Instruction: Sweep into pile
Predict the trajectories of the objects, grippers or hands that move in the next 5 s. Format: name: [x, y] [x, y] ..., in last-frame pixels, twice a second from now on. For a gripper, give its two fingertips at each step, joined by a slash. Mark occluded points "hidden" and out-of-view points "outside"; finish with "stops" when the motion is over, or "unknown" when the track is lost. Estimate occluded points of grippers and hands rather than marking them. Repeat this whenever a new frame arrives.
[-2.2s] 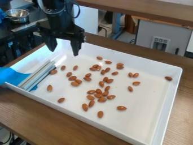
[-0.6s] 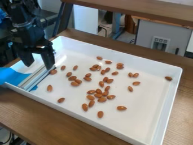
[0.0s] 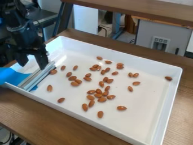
silver metal bar: [38, 76] [38, 76] [38, 77] [49, 77] [62, 78] [87, 81] [117, 80] [137, 78] [141, 68] [89, 45] [58, 60]
brown almonds: [99, 82] [99, 82] [99, 82] [99, 82] [100, 81] [105, 82] [120, 85] [130, 85] [133, 85] stops
black robot gripper: [23, 66]/[42, 70] [22, 74]/[42, 76] [30, 76]/[43, 79] [44, 76]/[55, 78] [57, 77]/[68, 77] [82, 81]/[94, 80] [111, 80]/[123, 79] [131, 80]/[143, 77] [136, 73]/[149, 69] [84, 48]/[96, 44] [52, 59]/[63, 57]

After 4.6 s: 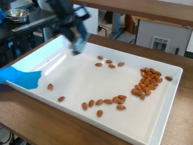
silver metal bar: [79, 41] [57, 62] [54, 75] [58, 81] [67, 84] [82, 84] [101, 82] [119, 80] [125, 72] [100, 50] [79, 68]
brown almonds: [133, 85] [133, 85] [133, 85] [133, 85] [133, 85] [134, 85] [135, 85] [136, 86] [138, 86] stops
black robot gripper: [73, 43]/[85, 39] [51, 62]/[62, 60] [48, 73]/[59, 73] [52, 80]/[64, 80] [62, 84]/[73, 83] [77, 84]/[88, 83] [96, 83]/[107, 80] [114, 82]/[125, 78] [120, 75]/[131, 70] [94, 53]/[106, 47] [73, 69]/[86, 66]

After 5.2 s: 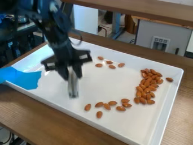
silver metal bar: [73, 80] [83, 96] [100, 90] [117, 85] [131, 79] [107, 64] [62, 41] [66, 57] [74, 61] [89, 65] [112, 72]
brown almonds: [138, 87] [138, 86] [139, 82] [139, 79] [140, 77] [141, 77] [141, 77] [141, 77] [141, 77] [142, 77] [144, 79]
white plastic tray: [99, 86] [99, 86] [98, 84] [97, 82] stops
black robot gripper: [67, 81]/[80, 78] [77, 97]/[89, 94] [93, 91]/[105, 88] [109, 85]/[121, 82] [123, 80]/[134, 76] [100, 65]/[112, 62] [56, 42]/[67, 41] [61, 56]/[71, 57] [70, 60]/[80, 61] [84, 63]/[94, 64] [108, 69]/[118, 71]

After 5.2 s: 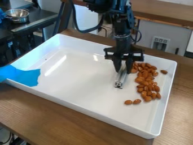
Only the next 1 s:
silver metal bar: [122, 75] [116, 69] [99, 67]
brown almonds: [145, 80] [149, 81] [151, 82]
black robot gripper: [118, 72]/[129, 74] [111, 67]/[122, 67] [93, 67]/[105, 65]

